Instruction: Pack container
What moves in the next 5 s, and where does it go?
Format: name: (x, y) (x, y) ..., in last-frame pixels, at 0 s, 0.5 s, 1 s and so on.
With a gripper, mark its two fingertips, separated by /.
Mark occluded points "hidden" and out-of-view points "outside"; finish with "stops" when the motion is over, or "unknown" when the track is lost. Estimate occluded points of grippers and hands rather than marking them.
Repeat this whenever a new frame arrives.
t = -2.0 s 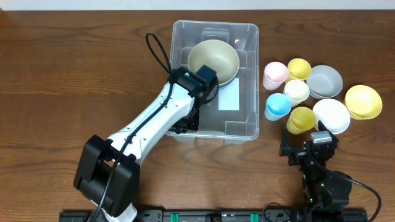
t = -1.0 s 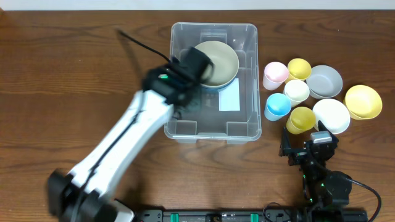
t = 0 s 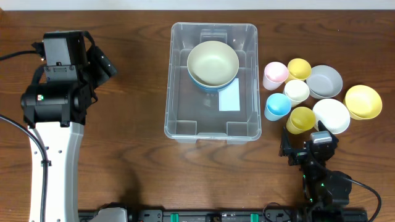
robot's right gripper: (282, 127)/(316, 123) (282, 127)/(316, 123) (283, 127)/(316, 123) (272, 131)/(306, 116) (265, 140)/(294, 119) (301, 121)/(339, 119) (296, 113)/(332, 113) (302, 111)/(334, 118) (313, 110)/(335, 117) (306, 116)/(324, 122) (306, 118)/(319, 122)

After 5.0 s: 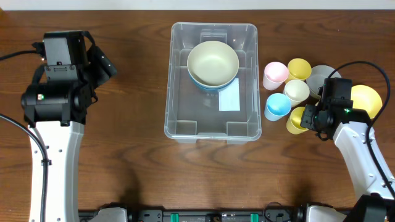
yellow cup: (301, 120) (301, 120) (300, 120) (300, 122) (298, 117) (295, 107) (252, 107) (201, 108) (191, 117) stops
robot's right gripper: (306, 118)/(319, 122) (307, 117)/(317, 120) (309, 120)/(313, 121) (311, 121)/(311, 121) (320, 123)/(320, 123) (316, 111)/(316, 111) (261, 95)/(261, 95) (209, 100)/(209, 100) (197, 109)/(197, 109) stops

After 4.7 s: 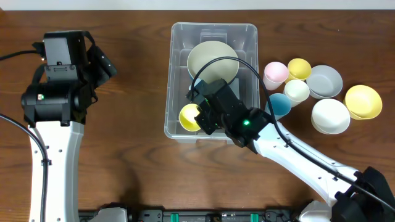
robot's right gripper: (198, 108)/(198, 108) (196, 107)/(196, 107) (194, 111)/(196, 110) (188, 116)/(201, 104) (214, 94)/(233, 85) (297, 91)/(320, 96) (302, 86)/(326, 94) (313, 63)/(334, 72) (303, 60)/(322, 68) (296, 70)/(311, 76) (297, 70)/(311, 74)

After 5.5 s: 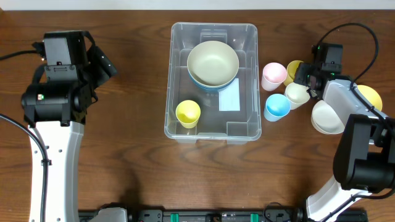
yellow cup: (296, 73) (296, 73) (296, 72) (288, 66) (281, 60) (263, 62) (204, 95) (191, 103) (190, 105) (188, 111) (188, 111)
robot's right gripper: (301, 71)/(307, 73) (300, 71)/(308, 73) (301, 69)/(307, 70) (304, 69)/(304, 69) (322, 54)/(322, 54) (266, 64)/(266, 64) (206, 92)/(206, 92) (198, 97)/(198, 97) (200, 99)/(200, 99) (190, 100)/(205, 92) (224, 89)/(240, 85)

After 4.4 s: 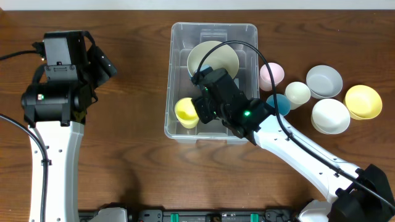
blue cup: (277, 107) (277, 107) (277, 107) (277, 107) (277, 107) (277, 107) (277, 107) (277, 108) (275, 111) (276, 115) (285, 119)
robot's right gripper: (192, 101)/(206, 93) (208, 93)/(223, 88) (273, 102)/(291, 103) (291, 113)/(307, 115) (288, 107)/(301, 109) (282, 109)/(293, 111) (281, 106)/(291, 108) (283, 111)/(287, 112) (285, 112)/(285, 112) (287, 119)/(287, 119) (299, 124)/(299, 124)

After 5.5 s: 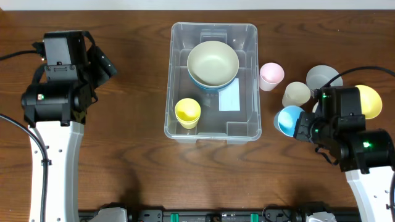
large cream bowl: (213, 64) (213, 64) (213, 64) (215, 67) (219, 81) (222, 87) (222, 88) stops
large blue bowl: (213, 68) (213, 68) (213, 68) (215, 70) (221, 84) (223, 91) (223, 93) stops
blue cup: (289, 121) (265, 92) (235, 78) (212, 85) (209, 88) (212, 91) (219, 94) (226, 97) (230, 112) (228, 118) (227, 119)
robot's right gripper: (304, 125)/(304, 125) (290, 91)/(290, 91) (243, 72)/(243, 72) (223, 83)/(223, 83) (218, 87)/(218, 87) (220, 83)/(220, 83) (226, 80)/(226, 80) (241, 95)/(241, 95) (245, 107)/(245, 107) (239, 114)/(239, 114) (238, 113)/(238, 113)

